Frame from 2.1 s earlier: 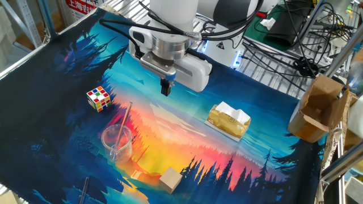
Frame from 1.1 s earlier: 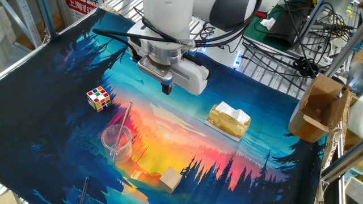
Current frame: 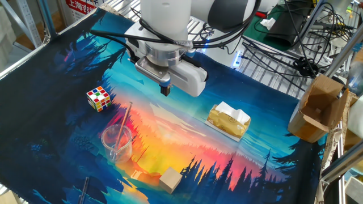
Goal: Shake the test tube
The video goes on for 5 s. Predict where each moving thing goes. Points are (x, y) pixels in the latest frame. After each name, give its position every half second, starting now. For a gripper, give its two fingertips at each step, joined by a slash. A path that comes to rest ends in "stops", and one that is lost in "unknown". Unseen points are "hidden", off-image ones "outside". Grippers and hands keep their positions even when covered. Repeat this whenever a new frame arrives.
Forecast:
robot gripper: (163, 93)/(167, 95) (157, 95)/(161, 97) (150, 96)/(154, 97) (145, 96)/(149, 97) (137, 95)/(141, 96) (136, 95)/(140, 96) stops

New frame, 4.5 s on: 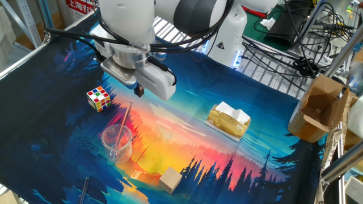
robot gripper: (137, 94)/(140, 96) (134, 94)/(142, 98) (131, 93)/(143, 100) (128, 93)/(145, 102) (126, 93)/(146, 104) (123, 92)/(148, 106) (121, 92)/(149, 108) (121, 97)/(149, 112) (121, 102)/(149, 118) stops

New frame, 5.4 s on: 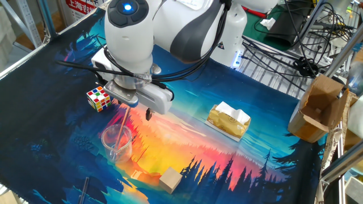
robot gripper: (120, 104)/(148, 120) (119, 108)/(147, 124) (120, 108)/(146, 123) (122, 109)/(143, 122) (127, 113)/(137, 118) (130, 114)/(136, 117) stops

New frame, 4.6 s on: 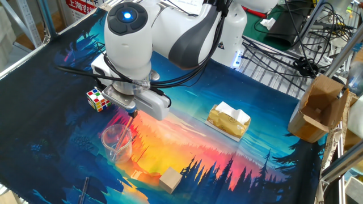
robot gripper: (131, 116)/(134, 117) (131, 116)/(134, 117) (131, 116)/(134, 117) (131, 116)/(135, 117) (130, 114)/(137, 119) (124, 111)/(142, 122) (119, 108)/(146, 125) (121, 108)/(148, 125) stops

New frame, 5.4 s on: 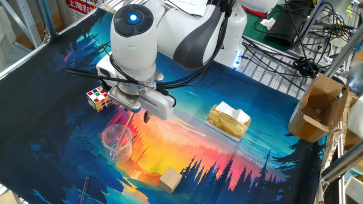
clear test tube: (124, 133) (126, 134) (126, 135) (125, 135) (123, 133) (123, 129) (124, 123) (125, 117) (129, 112) (133, 109) (137, 107)
robot gripper: (125, 110)/(146, 122) (133, 114)/(139, 118) (134, 115)/(139, 118) (133, 114)/(138, 117) (130, 112)/(134, 115) (130, 108)/(135, 111) (132, 102)/(137, 105) (134, 96)/(139, 99) (138, 90)/(142, 93) (142, 87)/(147, 90) (146, 86)/(151, 89)

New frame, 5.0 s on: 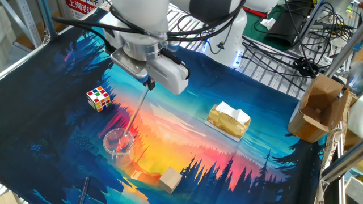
clear test tube: (137, 107) (137, 107) (138, 106) (138, 106) (141, 105) (138, 106) (134, 120) (140, 110) (140, 109) (136, 111) (133, 113)
robot gripper: (146, 86)/(151, 89) (146, 86)/(151, 89) (146, 85)/(151, 88) (147, 85)/(151, 88) (150, 84)/(154, 87) (147, 85)/(151, 88) (143, 99)/(147, 101) (150, 88)/(154, 91) (149, 88)/(153, 90) (145, 90)/(149, 93) (142, 92)/(146, 95)

